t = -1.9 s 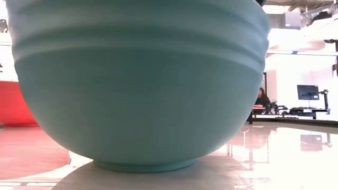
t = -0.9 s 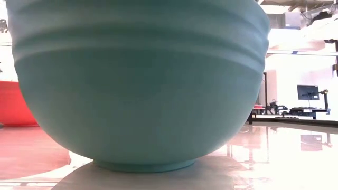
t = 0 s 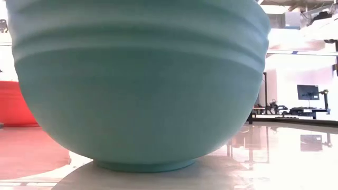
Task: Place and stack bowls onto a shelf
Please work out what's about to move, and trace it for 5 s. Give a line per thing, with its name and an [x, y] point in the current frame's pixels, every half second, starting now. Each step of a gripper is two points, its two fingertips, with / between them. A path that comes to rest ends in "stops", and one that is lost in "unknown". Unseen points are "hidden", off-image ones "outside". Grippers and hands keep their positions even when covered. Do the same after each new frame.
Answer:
teal bowl: [140, 75] [140, 75] [140, 75] [147, 60] [155, 43] [161, 27] [161, 44] [162, 62] stops
left gripper: outside outside outside outside [108, 40]/[115, 38] [126, 33]/[130, 31] [144, 45]/[147, 43] [146, 63]/[149, 61] [143, 60]/[148, 57] [116, 71]/[127, 69] [82, 92]/[92, 92]
right gripper: outside outside outside outside [198, 32]/[204, 34] outside outside [199, 9]/[206, 12] [198, 11]/[206, 14] [200, 20]/[208, 22] [201, 22]/[209, 24]

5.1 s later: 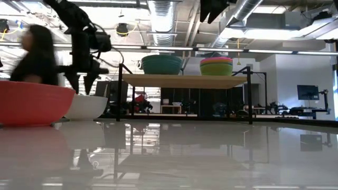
white bowl: [83, 107] [90, 105] [93, 104] [96, 86] [108, 46] [125, 31] [141, 25] [149, 23] [155, 28] [162, 43] [161, 57]
left gripper: [77, 94]/[88, 95] [78, 100]/[85, 100] [78, 100]/[82, 100] [83, 77]/[85, 77] [96, 39]/[98, 38] [113, 23]/[115, 21] [130, 13]/[132, 11] [128, 11]/[132, 9] [114, 16]/[121, 13] [107, 27]/[115, 23] [100, 39]/[108, 37]
right gripper: [201, 22]/[209, 24] [201, 22]/[208, 23] [201, 22]/[208, 23] [190, 15]/[196, 16] [160, 5]/[163, 6] [148, 10]/[152, 11] [151, 19]/[156, 19] [160, 20]/[165, 22] [171, 28]/[174, 30] [179, 45]/[181, 47] [179, 56]/[181, 58]

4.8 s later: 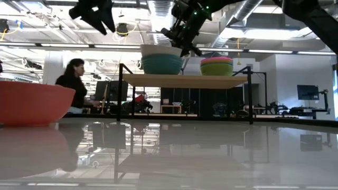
red bowl: [30, 103] [30, 103] [31, 103] [33, 102] [35, 102] [35, 101] [51, 92] [96, 43] [127, 26] [140, 22] [147, 21]
left gripper: [106, 35]/[115, 32] [90, 45]/[99, 44] [50, 79]/[58, 78] [33, 94]/[40, 93] [47, 86]/[51, 85] [41, 93]/[45, 92] [49, 86]/[53, 85] [82, 37]/[86, 36] [115, 23]/[117, 21] [129, 15]/[131, 13] [138, 8]/[141, 7]
right gripper: [178, 55]/[181, 57] [180, 56]/[182, 59] [174, 42]/[180, 46] [172, 34]/[178, 39] [172, 35]/[178, 40] [171, 34]/[178, 39] [168, 31]/[175, 37] [158, 17]/[164, 24] [154, 5]/[158, 7] [156, 11]/[160, 13] [161, 22]/[165, 24]

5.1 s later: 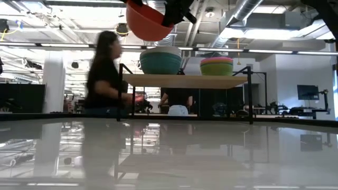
red bowl: [148, 21] [165, 39] [164, 52] [163, 50] [164, 45] [163, 50] [165, 52] stops
left gripper: [140, 7]/[143, 5] [121, 7]/[128, 5] [119, 12]/[127, 9] [117, 16]/[125, 12] [136, 28]/[140, 20] [153, 51]/[157, 45] [154, 64]/[159, 61] outside outside outside outside
right gripper: [162, 24]/[166, 26] [180, 39]/[183, 42] [181, 51]/[184, 53] [181, 47]/[184, 50] [181, 45]/[184, 48] [172, 37]/[185, 45] [176, 34]/[183, 40] [178, 28]/[183, 33] [179, 21]/[183, 26] [181, 15]/[183, 18] [178, 14]/[181, 18]

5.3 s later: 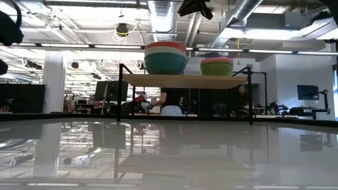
blue bowl: hidden [19, 58] [65, 43] [111, 27] [157, 12] [168, 18] [169, 37] [166, 45] stops
right gripper: [177, 13]/[181, 17] [175, 8]/[177, 12] [173, 6]/[176, 9] [172, 5]/[175, 7] [170, 3]/[174, 5] [186, 16]/[189, 19] [185, 37]/[188, 40] outside outside outside outside

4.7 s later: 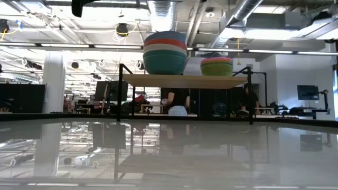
left gripper: outside outside [114, 0]/[114, 0] [111, 13]/[111, 11] [104, 39]/[104, 37] [97, 34]/[97, 32] [93, 35]/[93, 33] [89, 40]/[89, 37] [91, 47]/[91, 45] [90, 52]/[90, 50] [89, 56]/[89, 54]
right gripper: outside outside outside outside [253, 3]/[254, 5] [269, 5]/[269, 7] [271, 17]/[272, 19] [272, 33]/[273, 35] [274, 29]/[274, 31] [274, 33]/[275, 35] [275, 39]/[275, 41]

